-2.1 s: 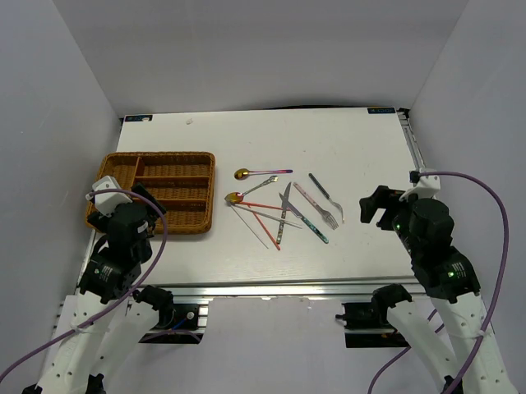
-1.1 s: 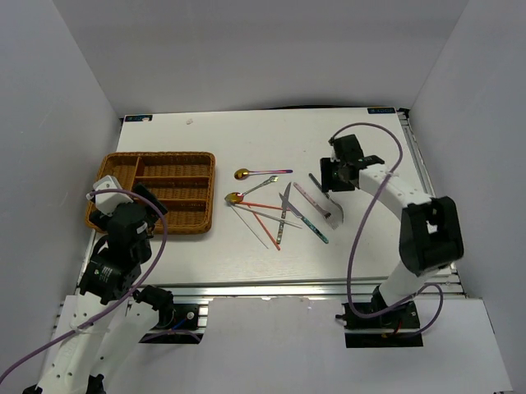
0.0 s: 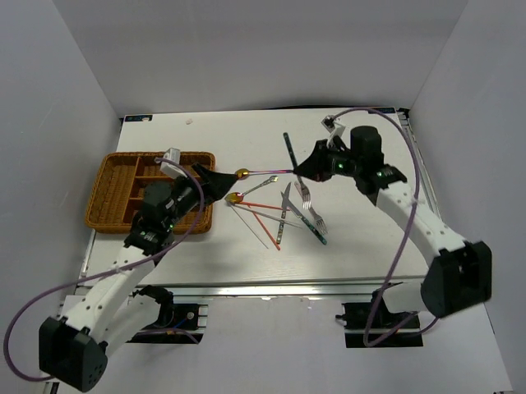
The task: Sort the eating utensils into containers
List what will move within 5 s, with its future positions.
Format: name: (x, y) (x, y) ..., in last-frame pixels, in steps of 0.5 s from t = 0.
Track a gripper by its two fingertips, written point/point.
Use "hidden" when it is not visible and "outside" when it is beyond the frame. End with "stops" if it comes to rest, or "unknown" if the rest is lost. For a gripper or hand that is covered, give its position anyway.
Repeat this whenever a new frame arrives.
fork with dark green handle: (297, 171) (273, 202) (257, 201) (214, 204) (171, 208) (171, 212) stops
fork with pink handle: (311, 208) (311, 208) (311, 208) (311, 208) (311, 208) (311, 208) (311, 208) (312, 208) (313, 208) (288, 205) (264, 217)
robot's left gripper: (222, 181)/(236, 176) (252, 179)/(262, 180) (256, 176)/(256, 176) (158, 174)/(159, 173) (148, 199)/(148, 199) (154, 213)/(158, 200) (142, 203)/(155, 180) (150, 200)/(172, 186) (160, 200)/(182, 189) (211, 182)/(226, 178) (244, 182)/(255, 180)
robot's right gripper: (294, 171)/(294, 171) (269, 201)/(269, 201) (255, 203)/(256, 201) (295, 188)/(312, 181) (304, 201)/(324, 193) (303, 206)/(323, 199) (304, 203)/(328, 200) (305, 203)/(316, 200) (312, 204)/(312, 204) (291, 196)/(292, 196) (253, 216)/(255, 215)

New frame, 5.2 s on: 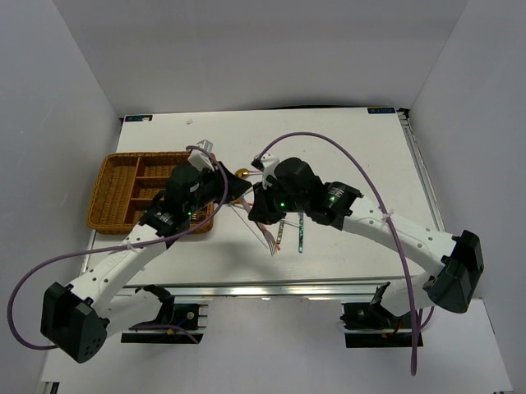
fork with pink handle: (257, 222) (242, 215) (187, 200) (170, 214) (170, 221) stops
knife with green handle: (301, 221) (301, 221) (301, 221) (301, 221) (301, 221) (301, 221) (302, 220) (309, 217) (316, 210) (294, 201) (286, 205)
robot's left gripper: (246, 185)/(251, 183) (247, 178)/(248, 178) (152, 184)/(153, 183) (146, 203)/(148, 198) (143, 214)/(152, 191) (137, 202)/(159, 185) (142, 206)/(164, 191) (145, 206)/(168, 191) (193, 200)/(210, 191) (259, 199)/(277, 196) (269, 199)/(287, 196)
robot's right gripper: (250, 215)/(252, 214) (247, 210)/(252, 207) (278, 193)/(301, 184) (286, 208)/(309, 199) (287, 211)/(310, 203) (293, 215)/(319, 214) (300, 231)/(313, 231) (307, 227)/(309, 228) (316, 220)/(318, 220) (295, 211)/(297, 211) (292, 216)/(294, 216)

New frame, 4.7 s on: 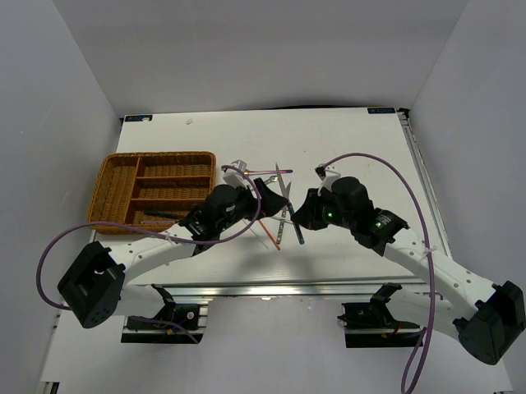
knife with green handle: (289, 204) (282, 206) (278, 206) (228, 180) (176, 176) (169, 187) (174, 196) stops
knife with dark patterned handle: (284, 213) (284, 213) (284, 213) (284, 213) (284, 213) (284, 213) (284, 213) (284, 213) (285, 213) (290, 213) (311, 216)
robot's left gripper: (268, 202)/(286, 199) (269, 198)/(287, 194) (280, 188)/(280, 188) (225, 163)/(225, 163) (157, 169)/(157, 169) (155, 184)/(157, 175) (148, 190)/(157, 166) (139, 208)/(161, 191) (143, 206)/(165, 190) (146, 206)/(169, 191) (147, 205)/(169, 191)
robot's right gripper: (292, 217)/(294, 216) (286, 220)/(287, 219) (281, 221)/(283, 220) (288, 210)/(311, 204) (297, 217)/(321, 213) (298, 221)/(322, 216) (295, 225)/(320, 223) (280, 222)/(304, 224) (277, 230)/(292, 232) (287, 229)/(290, 229) (314, 236)/(317, 236)

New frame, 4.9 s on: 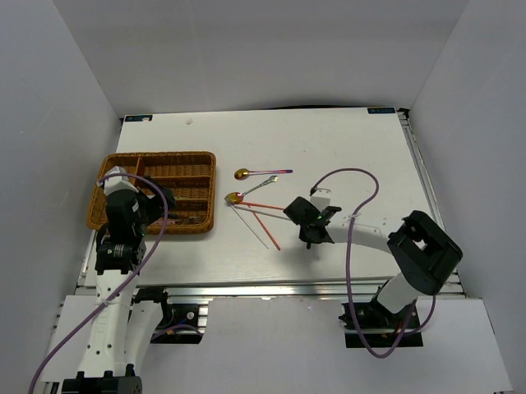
knife with dark patterned handle: (310, 217) (321, 206) (268, 208) (227, 215) (220, 213) (176, 181) (174, 191) stops
robot's left gripper: (146, 205)/(169, 190) (164, 202)/(186, 190) (213, 202)/(225, 191) (222, 201)/(226, 197) (215, 196)/(215, 196) (158, 173)/(158, 173) (158, 188)/(160, 173) (146, 181)/(158, 159) (137, 203)/(158, 186) (146, 203)/(169, 189) (152, 204)/(175, 191)
robot's right gripper: (310, 235)/(312, 235) (323, 226)/(326, 226) (268, 230)/(270, 229) (243, 240)/(245, 238) (244, 235)/(268, 222) (279, 225)/(304, 217) (285, 226)/(311, 218) (271, 238)/(292, 229) (262, 231)/(271, 227) (255, 194)/(277, 188) (255, 174)/(270, 161)

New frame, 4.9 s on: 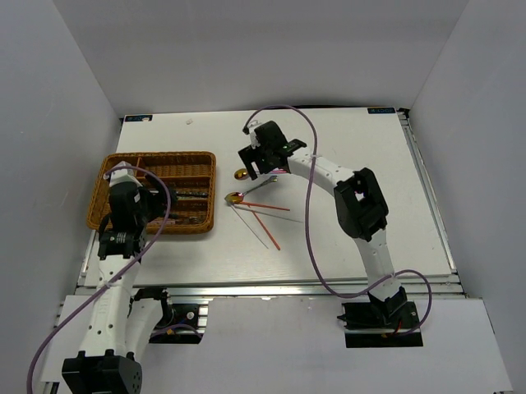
gold spoon with purple handle: (262, 172) (262, 172) (266, 170) (281, 159) (272, 184) (264, 197) (259, 199) (230, 188) (174, 162) (177, 164) (181, 167)
robot's left gripper: (150, 204)/(173, 190) (154, 204)/(177, 191) (156, 203)/(179, 191) (166, 199)/(188, 188) (237, 182)/(248, 178) (249, 185)/(259, 181) (252, 186)/(259, 181) (245, 180)/(246, 179) (158, 149)/(158, 146) (162, 149)/(162, 147) (164, 162)/(166, 143)
robot's right gripper: (251, 173)/(269, 163) (255, 176)/(265, 162) (260, 172)/(262, 169) (282, 162)/(282, 162) (260, 185)/(260, 185) (262, 194)/(262, 194) (255, 199)/(255, 199) (247, 202)/(267, 187) (285, 205)/(310, 197) (288, 214)/(313, 208) (285, 218)/(309, 211)

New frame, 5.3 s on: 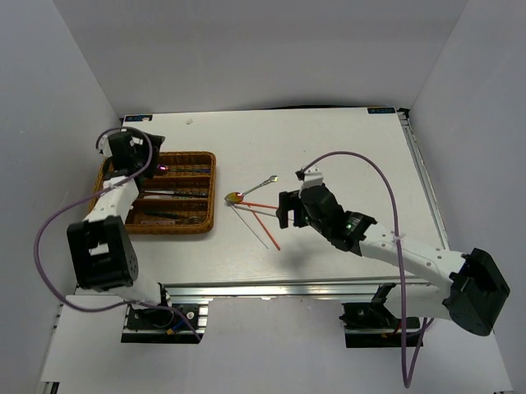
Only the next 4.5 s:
robot's left gripper: (156, 162)/(162, 139) (150, 205)/(174, 191) (141, 202)/(166, 188) (139, 203)/(164, 188) (138, 202)/(164, 188) (141, 203)/(166, 189) (144, 202)/(169, 189) (189, 177)/(215, 175) (239, 172)/(257, 181) (245, 186)/(255, 192)
robot's right gripper: (277, 212)/(302, 205) (264, 188)/(289, 185) (268, 194)/(293, 196) (272, 194)/(297, 196) (279, 197)/(304, 200) (286, 195)/(312, 198) (298, 204)/(324, 208) (304, 214)/(330, 216) (308, 218)/(333, 218) (309, 227)/(334, 226)

